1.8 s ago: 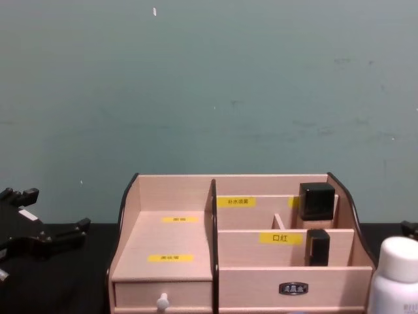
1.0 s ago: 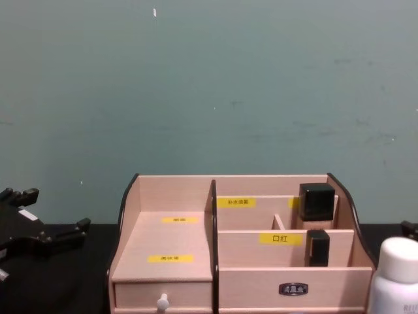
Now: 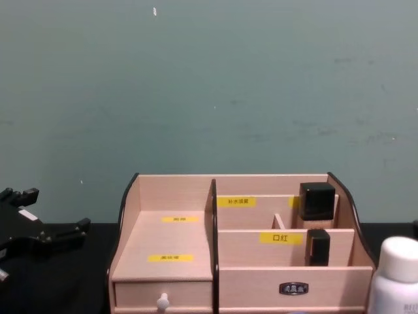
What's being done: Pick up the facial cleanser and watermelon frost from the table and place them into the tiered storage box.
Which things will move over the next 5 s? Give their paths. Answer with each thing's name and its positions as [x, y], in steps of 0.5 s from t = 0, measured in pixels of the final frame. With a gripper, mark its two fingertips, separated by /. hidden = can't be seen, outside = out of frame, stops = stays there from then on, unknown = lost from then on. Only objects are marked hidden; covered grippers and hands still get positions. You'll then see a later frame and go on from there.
right gripper: [415, 228]/[417, 203] outside outside outside outside [385, 313]/[417, 298] [375, 313]/[417, 294] [366, 313]/[417, 294] [363, 313]/[417, 294] [369, 312]/[411, 296] [370, 311]/[411, 296]

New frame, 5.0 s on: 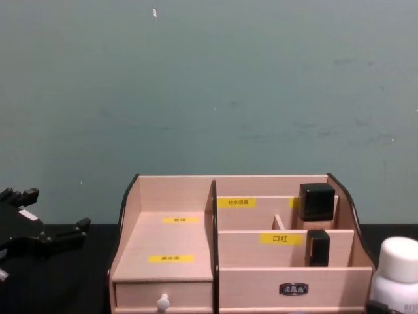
white spray bottle: [394, 288] [379, 241] [353, 192] [292, 151] [265, 155] [258, 165] [257, 183] [260, 200] [254, 206] [251, 206] [250, 205]
right gripper: [370, 311]/[411, 296] [354, 247]/[400, 229] [328, 185]/[376, 166] [267, 144]/[309, 130] [242, 149]/[279, 135] [236, 159]/[272, 146] [236, 176]/[270, 163] [239, 193]/[273, 179] [236, 198]/[275, 182] [238, 176]/[280, 159] [244, 147]/[288, 129]

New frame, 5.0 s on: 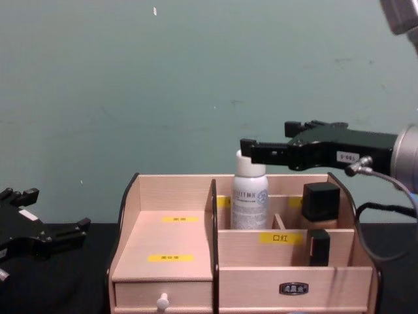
right gripper: [244, 147]/[288, 129] [268, 133]/[314, 113] [323, 231]/[368, 201] [387, 307]/[417, 281] outside outside [281, 313]/[326, 313] [277, 313]/[323, 313] [274, 313]/[321, 313] [271, 313]/[316, 313] [267, 313]/[312, 313]

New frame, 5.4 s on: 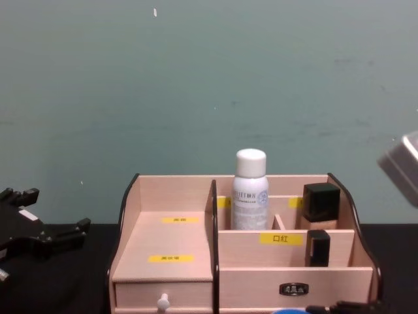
clear jar with blue lid: [291, 313] [246, 289] [197, 250] [180, 224] [175, 220] [172, 220] [174, 228] stops
right gripper: [265, 313]/[310, 313] [219, 284]/[261, 262] [170, 237]/[213, 211] [153, 214]/[194, 191] [150, 211]/[189, 190] [147, 211]/[186, 192] [149, 220]/[189, 199] [155, 209]/[201, 186] [195, 149]/[247, 128] [235, 89]/[293, 71] [365, 127]/[397, 110]

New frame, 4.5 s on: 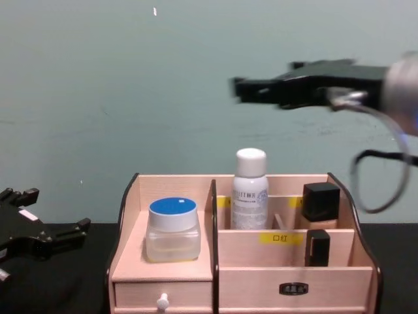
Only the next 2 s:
right gripper: [235, 89]/[293, 71] [365, 127]/[397, 110] [390, 177]/[417, 157] [389, 229]/[417, 206] [389, 225]/[417, 203]

